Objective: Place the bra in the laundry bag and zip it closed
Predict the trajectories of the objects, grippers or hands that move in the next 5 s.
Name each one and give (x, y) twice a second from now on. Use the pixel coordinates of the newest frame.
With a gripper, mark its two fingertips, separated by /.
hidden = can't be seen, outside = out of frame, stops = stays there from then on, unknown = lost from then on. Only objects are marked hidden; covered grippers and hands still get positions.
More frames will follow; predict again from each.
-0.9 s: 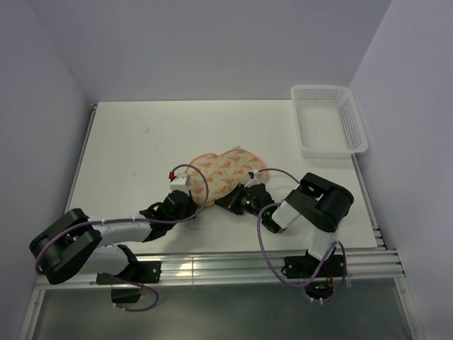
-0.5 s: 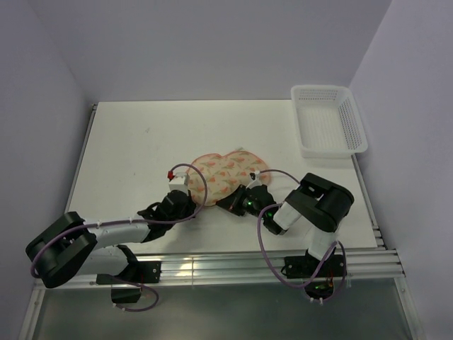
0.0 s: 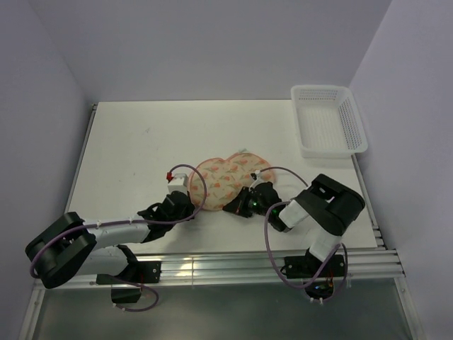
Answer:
peach floral laundry bag: (230, 181) (227, 188) (234, 184) (206, 181) (195, 184) (190, 184) (193, 183) (197, 185) (199, 185) (199, 186) (204, 188)
robot's left gripper: (193, 206)/(193, 206) (202, 215)/(202, 215) (211, 215)/(211, 215) (218, 222)/(218, 222) (228, 217)/(228, 217) (226, 219)/(226, 219) (218, 222)/(218, 222) (208, 221)/(208, 221) (221, 218)/(221, 218) (227, 213)/(227, 213) (215, 215)/(215, 215)
robot's right gripper: (224, 208)/(224, 208) (211, 212)/(217, 210) (224, 220)/(238, 220) (215, 187)/(228, 190) (224, 208)/(233, 213) (221, 208)/(221, 208) (226, 194)/(226, 194) (235, 188)/(235, 188) (232, 196)/(243, 203) (224, 202)/(225, 203) (232, 196)/(232, 196)

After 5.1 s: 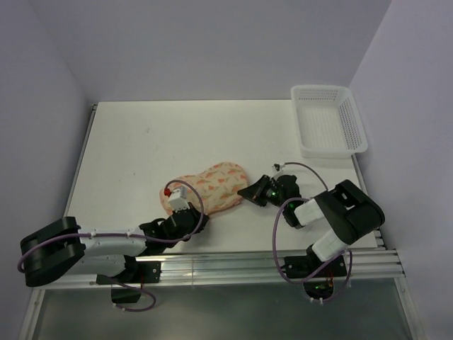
peach floral laundry bag: (207, 189) (213, 185) (216, 182) (219, 178) (218, 175) (219, 172) (219, 170) (216, 171) stops
robot's left gripper: (208, 217)/(208, 217) (204, 220)/(204, 220) (223, 214)/(223, 214) (219, 214)/(219, 214) (207, 213)/(207, 213) (224, 208)/(224, 208) (229, 207)/(229, 207) (210, 208)/(210, 208) (206, 203)/(206, 203) (184, 196)/(201, 193) (168, 183)/(187, 179)
robot's right gripper: (239, 191)/(239, 191) (241, 176)/(251, 183) (222, 201)/(228, 207) (223, 197)/(223, 197) (231, 180)/(231, 180) (233, 187)/(244, 193) (231, 191)/(231, 191) (238, 186)/(238, 186) (239, 186)/(239, 186) (230, 190)/(240, 195) (252, 177)/(269, 181)

